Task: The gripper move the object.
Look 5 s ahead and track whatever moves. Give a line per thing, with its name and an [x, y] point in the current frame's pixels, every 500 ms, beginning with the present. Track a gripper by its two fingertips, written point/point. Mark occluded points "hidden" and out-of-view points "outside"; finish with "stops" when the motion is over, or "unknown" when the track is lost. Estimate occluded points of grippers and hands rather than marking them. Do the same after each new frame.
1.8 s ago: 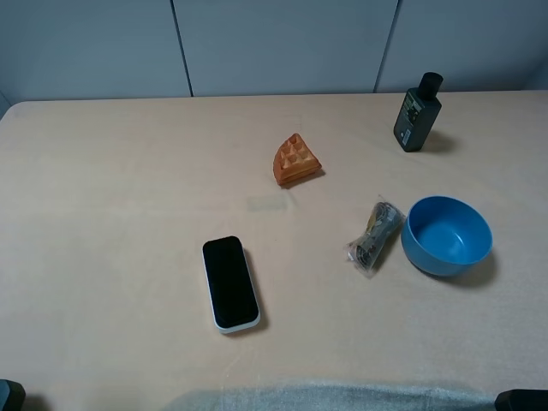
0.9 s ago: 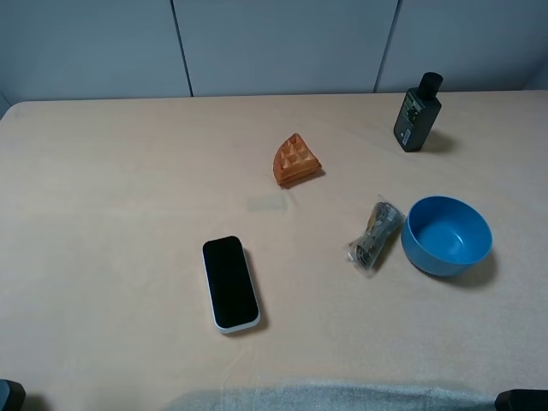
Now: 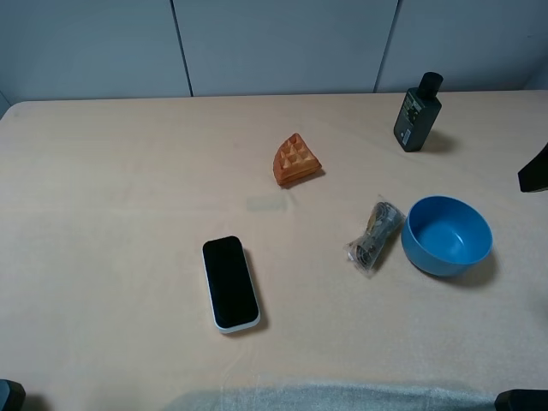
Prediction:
blue bowl: [446, 235] [446, 235] [446, 235] [446, 235] [446, 235] [446, 235] [446, 235] [442, 235] [442, 232] [450, 223] [460, 207]
black robot gripper: [520, 183]/[546, 183] [478, 196]/[546, 196] [456, 210]/[526, 210] [439, 229]/[504, 229] [440, 236]/[498, 236] [441, 243]/[492, 242] [444, 249]/[485, 248] [453, 249]/[474, 249] [461, 245]/[470, 246] [470, 238]/[478, 238] [479, 223]/[489, 224]

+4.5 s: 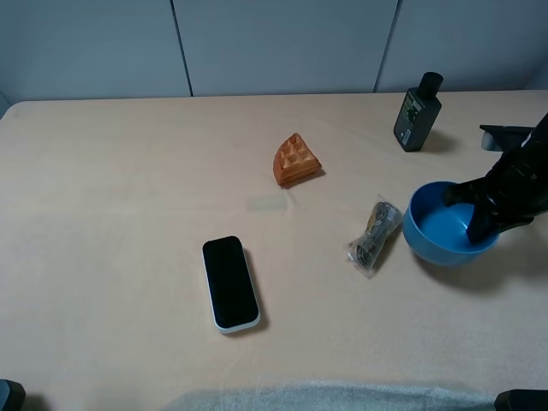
blue bowl: [450, 223] [461, 206] [468, 188] [437, 152] [396, 112] [318, 87] [262, 79] [233, 89] [218, 102] [218, 115] [222, 126]
black robot gripper: [470, 237]/[479, 238] [480, 223]/[489, 224] [487, 207]/[497, 208] [457, 172]/[468, 173] [420, 133]/[430, 134] [345, 105]/[354, 106] [292, 94]/[300, 94] [262, 103]/[269, 104] [246, 116]/[253, 117] [244, 129]/[250, 130] [247, 138]/[253, 139]

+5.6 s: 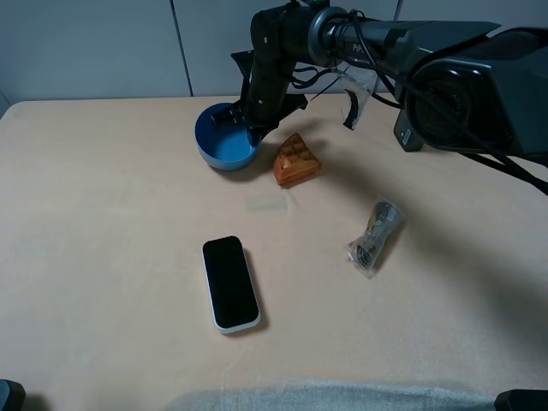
black robot gripper: [253, 146]/[258, 146] [239, 144]/[273, 138] [230, 141]/[279, 130] [228, 117]/[281, 105] [223, 92]/[282, 80] [234, 76]/[300, 64] [279, 84]/[348, 63] [348, 111]/[419, 95] [417, 138]/[491, 128] [473, 159]/[546, 154] outside

